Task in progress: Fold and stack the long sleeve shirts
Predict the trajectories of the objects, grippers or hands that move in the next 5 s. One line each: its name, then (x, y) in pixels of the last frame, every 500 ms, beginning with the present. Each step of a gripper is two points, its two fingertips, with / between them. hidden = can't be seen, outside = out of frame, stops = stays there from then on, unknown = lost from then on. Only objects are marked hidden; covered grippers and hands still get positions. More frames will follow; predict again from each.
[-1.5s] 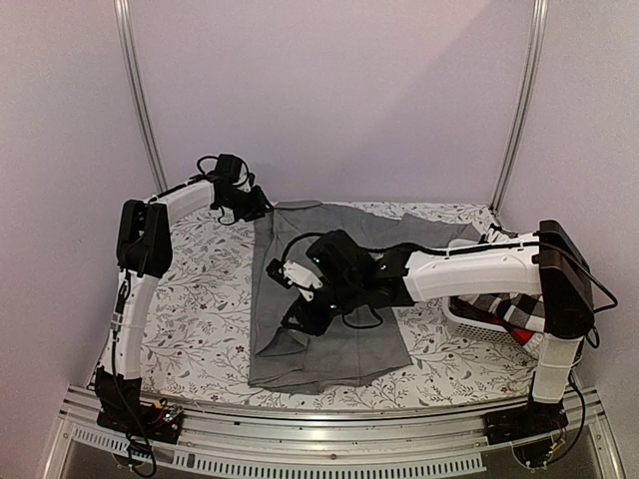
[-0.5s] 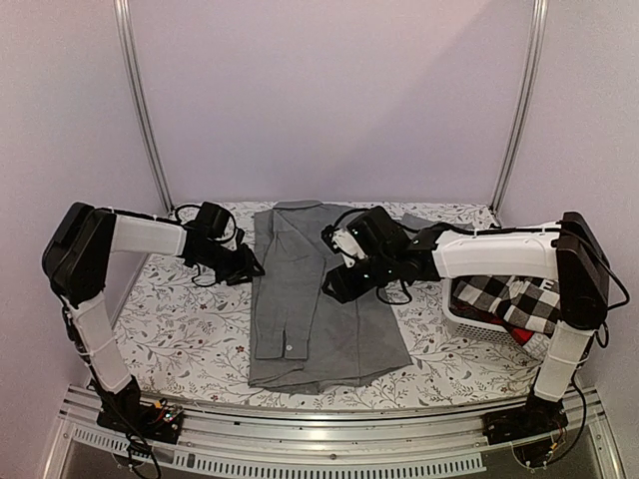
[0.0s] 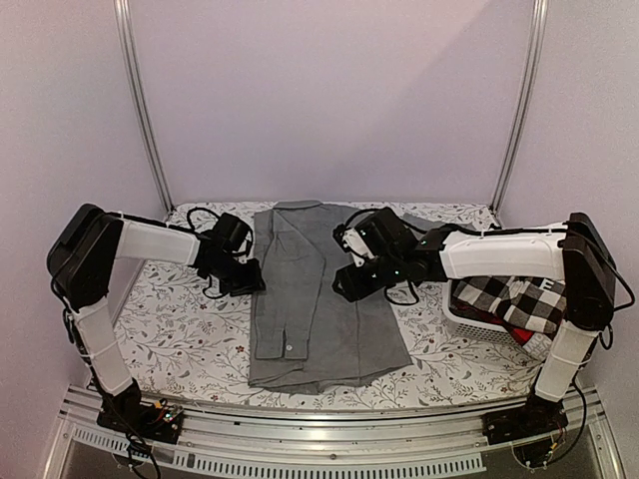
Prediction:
gray long sleeve shirt: (329, 290) (315, 287) (300, 283) (283, 282) (274, 292) (273, 294) (273, 294) (273, 294) (270, 296) (265, 300) (265, 300)
robot's left gripper: (253, 291)/(264, 288) (256, 294)/(256, 294) (232, 276)/(232, 276) (214, 273)/(214, 273) (198, 295)/(198, 295) (186, 297)/(199, 290) (201, 267)/(214, 261) (229, 265)/(242, 260) (255, 257)/(266, 251) (273, 254)/(284, 243) (269, 278)/(281, 267)
robot's right gripper: (335, 287)/(353, 278) (338, 284)/(356, 276) (353, 269)/(372, 264) (383, 243)/(402, 241) (396, 239)/(415, 238) (404, 246)/(423, 244) (413, 253)/(425, 253) (420, 252)/(420, 252) (391, 235)/(391, 235) (312, 242)/(312, 242) (301, 258)/(301, 258)

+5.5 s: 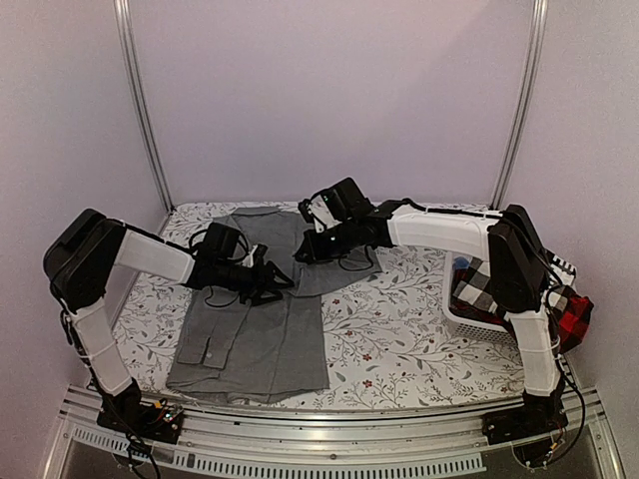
gray long sleeve shirt: (265, 300) (265, 300) (263, 300) (264, 300) (282, 297) (283, 296) (283, 296) (285, 296) (304, 290) (313, 287) (312, 287)
robot's left gripper: (283, 296)/(293, 285) (297, 280)/(297, 280) (268, 270)/(268, 270) (260, 288)/(260, 288) (290, 271)/(290, 271) (292, 243)/(292, 243) (290, 244)/(290, 244) (291, 244)/(291, 244) (320, 221)/(320, 221) (309, 205)/(309, 205) (294, 189)/(294, 189)
robot's right gripper: (296, 259)/(296, 259) (291, 261)/(301, 260) (326, 258)/(341, 256) (339, 266)/(347, 266) (372, 246)/(381, 247) (372, 235)/(387, 235) (372, 237)/(383, 237) (375, 241)/(375, 241) (401, 227)/(403, 227) (386, 235)/(402, 235) (375, 323)/(387, 321)

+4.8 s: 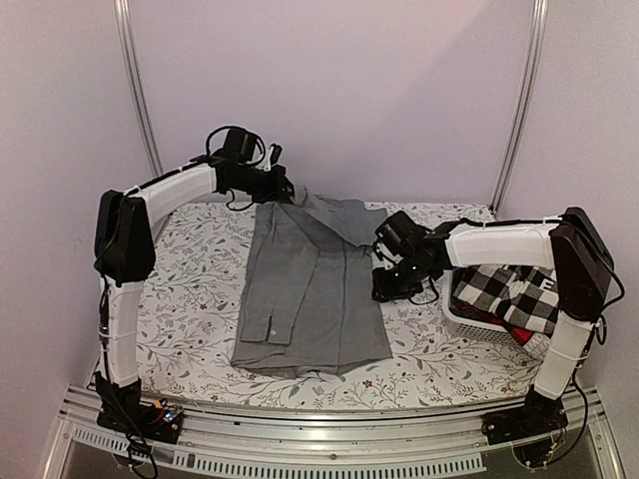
gray long sleeve shirt: (312, 287) (312, 287) (312, 286) (312, 285) (307, 284) (296, 280) (293, 281) (293, 282) (293, 283) (293, 285) (293, 289)
robot's left gripper: (296, 193)/(296, 193) (294, 190)/(294, 190) (294, 182)/(294, 182) (293, 171)/(293, 171) (290, 158)/(290, 158) (232, 122)/(232, 122) (212, 142)/(212, 142) (212, 140)/(212, 140) (218, 150)/(218, 150) (255, 166)/(255, 166) (310, 248)/(310, 248)
robot's right gripper: (374, 295)/(386, 294) (382, 345)/(393, 343) (388, 359)/(393, 359) (383, 357)/(392, 357) (386, 347)/(386, 347) (334, 326)/(334, 326) (318, 343)/(318, 343) (313, 354)/(318, 352) (321, 318)/(333, 315) (340, 237)/(351, 238) (353, 249)/(364, 250)

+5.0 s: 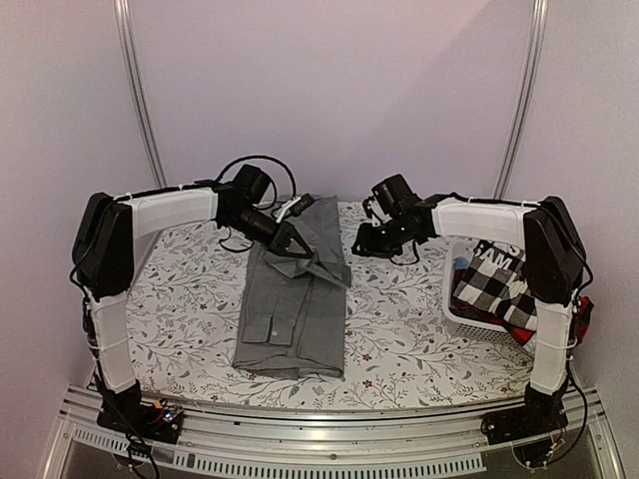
robot's left gripper: (311, 255)/(311, 255) (307, 283)/(308, 284) (290, 289)/(304, 293) (258, 264)/(274, 260) (260, 259)/(274, 253) (270, 248)/(270, 248) (266, 241)/(266, 241) (265, 245)/(265, 245) (264, 247)/(265, 246) (256, 253)/(265, 249) (281, 225)/(286, 223)
robot's right gripper: (353, 251)/(364, 252) (352, 255)/(363, 256) (340, 282)/(351, 281) (327, 297)/(339, 295) (327, 303)/(340, 301) (324, 311)/(337, 308) (322, 317)/(334, 313) (330, 317)/(332, 316) (332, 311)/(332, 311) (339, 320)/(339, 320) (334, 311)/(347, 308)

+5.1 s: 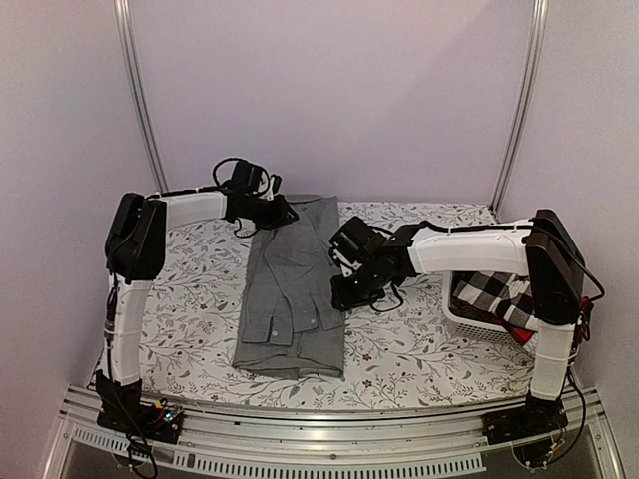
gray long sleeve shirt: (294, 289) (294, 289) (294, 289) (294, 289) (294, 289) (298, 291) (301, 292) (301, 292) (301, 292) (301, 292) (302, 278)
robot's left gripper: (292, 220)/(296, 218) (293, 226)/(297, 224) (279, 214)/(287, 208) (242, 270)/(251, 263) (225, 325)/(235, 320) (233, 358)/(244, 354) (241, 355)/(251, 350) (245, 346)/(255, 341) (251, 346)/(258, 342) (256, 345)/(257, 345) (262, 309)/(262, 309)
robot's right gripper: (334, 305)/(347, 302) (340, 312)/(352, 309) (343, 319)/(357, 316) (339, 335)/(352, 333) (337, 348)/(343, 347) (355, 348)/(355, 348) (351, 334)/(366, 334) (348, 321)/(361, 323) (345, 324)/(354, 327) (350, 326)/(350, 326) (344, 303)/(344, 303)

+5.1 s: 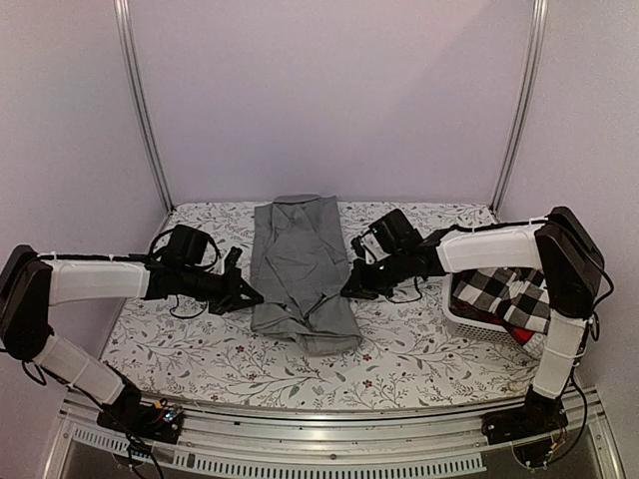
gray long sleeve shirt: (303, 274) (301, 250) (301, 250) (303, 270) stops
robot's left gripper: (262, 301)/(262, 301) (264, 265)/(264, 265) (266, 273)/(266, 273) (259, 292)/(259, 291) (244, 288)/(258, 277) (244, 313)/(256, 306) (250, 317)/(256, 313) (255, 311)/(255, 310) (264, 276)/(265, 275) (250, 254)/(265, 242) (251, 252)/(258, 248)
robot's right gripper: (343, 293)/(343, 293) (339, 250)/(339, 250) (344, 269)/(344, 269) (347, 294)/(347, 294) (344, 275)/(358, 278) (329, 312)/(343, 309) (328, 324)/(341, 322) (331, 327)/(333, 326) (335, 272)/(337, 272) (337, 246)/(356, 247) (329, 232)/(350, 231)

